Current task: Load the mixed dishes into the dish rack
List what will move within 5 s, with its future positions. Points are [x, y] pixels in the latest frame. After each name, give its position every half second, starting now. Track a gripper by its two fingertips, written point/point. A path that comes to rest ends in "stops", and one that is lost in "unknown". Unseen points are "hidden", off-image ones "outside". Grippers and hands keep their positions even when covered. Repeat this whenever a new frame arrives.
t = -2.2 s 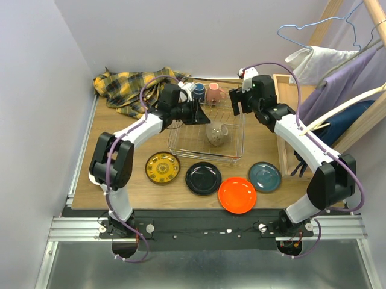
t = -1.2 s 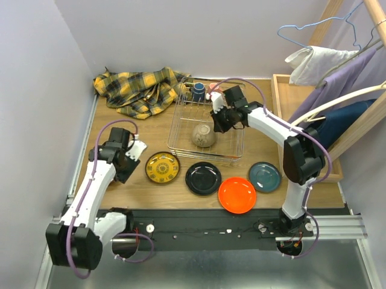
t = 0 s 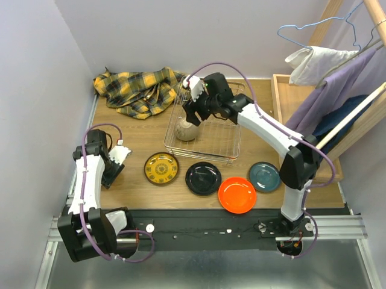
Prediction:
orange bowl with white interior: hidden hidden [103, 172] [119, 158] [145, 134] [179, 115] [220, 117] [227, 122] [224, 130] [217, 134] [209, 136]
robot's left gripper: [101, 183]/[108, 187] [104, 182]/[110, 186] [110, 175]/[116, 179] [113, 177]/[117, 180] [115, 158]/[115, 158] [182, 123]/[182, 123] [223, 116]/[223, 116] [225, 122]/[225, 122] [225, 132]/[225, 132] [207, 133]/[210, 133] [180, 121]/[188, 124]
robot's right gripper: [187, 120]/[195, 109] [188, 119]/[198, 108] [193, 123]/[202, 112] [194, 121]/[203, 110] [199, 120]/[209, 109] [239, 94]/[256, 85] [249, 105]/[266, 96] [246, 107]/[262, 97] [243, 106]/[260, 96] [241, 105]/[257, 95] [236, 106]/[252, 97]

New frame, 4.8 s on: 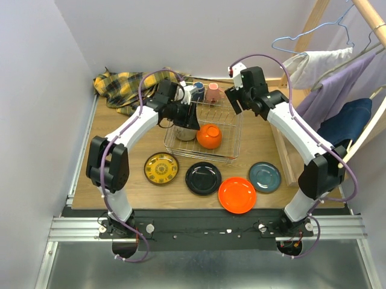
yellow patterned plate: [162, 168] [162, 168] [162, 168] [162, 168] [162, 168] [162, 168] [162, 168] [161, 169] [162, 170] [161, 168] [156, 158]
robot's left gripper: [193, 127]/[199, 128] [168, 122]/[176, 125] [167, 131]/[169, 132] [169, 135]/[170, 136] [166, 121]/[174, 124] [144, 154]/[150, 157] [145, 163]/[151, 165] [147, 163]/[151, 164] [146, 158]/[151, 159] [149, 162]/[149, 162] [144, 142]/[144, 142]
robot's right gripper: [237, 105]/[253, 95] [237, 113]/[253, 108] [242, 123]/[250, 121] [241, 116]/[241, 116] [237, 108]/[248, 105] [200, 120]/[202, 119] [200, 127]/[201, 126] [204, 126]/[206, 125] [206, 127]/[209, 126] [207, 124]/[210, 122] [195, 122]/[201, 117]

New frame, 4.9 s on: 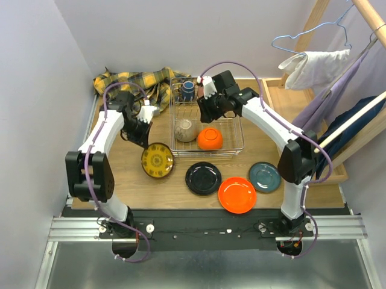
yellow patterned plate: [157, 160] [150, 151] [159, 145] [166, 140] [167, 138] hidden hidden hidden hidden [225, 102] [226, 102]
robot's left gripper: [148, 148]/[148, 148] [139, 136]/[139, 136] [148, 133]/[148, 133] [153, 126]/[153, 126] [154, 124]/[154, 124] [127, 100]/[138, 104] [129, 107]/[140, 109] [129, 109]/[140, 111] [130, 111]/[141, 114] [158, 153]/[167, 154] [174, 171]/[182, 171]
robot's right gripper: [201, 121]/[207, 117] [185, 123]/[189, 119] [175, 126]/[177, 122] [173, 131]/[174, 127] [173, 130]/[173, 130] [190, 107]/[190, 107] [231, 84]/[231, 84] [234, 88]/[234, 88] [231, 96]/[232, 96] [223, 98]/[241, 94] [223, 106]/[244, 98]

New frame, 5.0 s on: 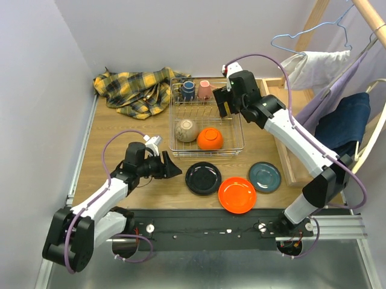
black plate: [203, 178] [203, 178] [203, 178] [203, 178] [204, 180] [195, 183] [192, 175] [184, 156] [181, 146] [184, 141] [179, 130]
robot's left gripper: [174, 171]/[182, 171] [178, 174]/[185, 174] [182, 179]/[189, 179] [186, 174]/[188, 173] [188, 177]/[188, 177] [178, 174]/[178, 174] [180, 163]/[180, 163] [167, 139]/[167, 139] [168, 135]/[168, 135] [170, 128]/[170, 128] [153, 116]/[160, 120]
robot's right gripper: [223, 106]/[244, 98] [222, 108]/[242, 99] [222, 108]/[242, 99] [222, 108]/[242, 100] [222, 108]/[242, 99] [213, 107]/[232, 98] [200, 135]/[208, 123] [201, 131]/[202, 119] [199, 136]/[200, 124] [194, 133]/[196, 125] [190, 121]/[190, 121]

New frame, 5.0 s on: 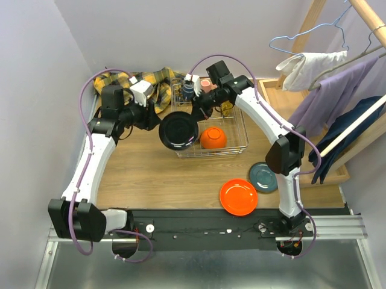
black plate: [179, 131] [194, 92] [212, 92] [220, 97] hidden [221, 102] stops
orange plate: [238, 197] [238, 197] [238, 197] [238, 197] [238, 197] [238, 197] [238, 197] [238, 197] [238, 197] [238, 197] [216, 178]
robot's left gripper: [153, 116]/[160, 120] [123, 117]/[137, 119] [123, 122]/[137, 123] [124, 127]/[138, 128] [124, 128]/[138, 129] [131, 131]/[144, 133] [185, 167]/[192, 172] [206, 191]/[215, 196] [217, 192]/[225, 193] [226, 191]/[226, 191] [206, 168]/[206, 168]
robot's right gripper: [190, 121]/[190, 121] [208, 90]/[208, 90] [238, 82]/[238, 82] [237, 89]/[237, 89] [231, 95]/[231, 95] [220, 103]/[231, 101] [221, 109]/[240, 102] [218, 95]/[239, 87] [221, 94]/[243, 86] [225, 96]/[247, 88] [210, 113]/[226, 100]

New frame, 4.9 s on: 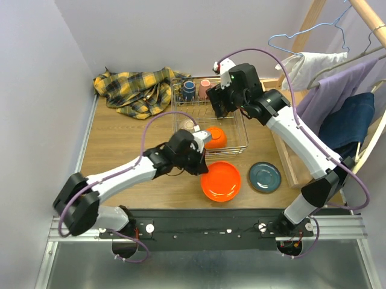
orange plate: [221, 181] [199, 165] [192, 158] [191, 153] [190, 134] [204, 108] [212, 98] [213, 100] stops
robot's left gripper: [208, 171]/[208, 171] [188, 151]/[188, 151] [180, 145]/[180, 145] [180, 140]/[180, 140] [151, 115]/[166, 121] [116, 115]/[134, 114] [118, 123]/[136, 122] [118, 124]/[136, 123] [120, 125]/[136, 124] stops
robot's right gripper: [214, 107]/[232, 95] [203, 140]/[207, 126] [201, 149]/[204, 139] [198, 145]/[199, 143] [193, 129]/[193, 129] [214, 98]/[214, 98] [228, 91]/[228, 91] [223, 94]/[223, 94] [214, 98]/[224, 97] [227, 131]/[237, 122] [260, 179]/[260, 179]

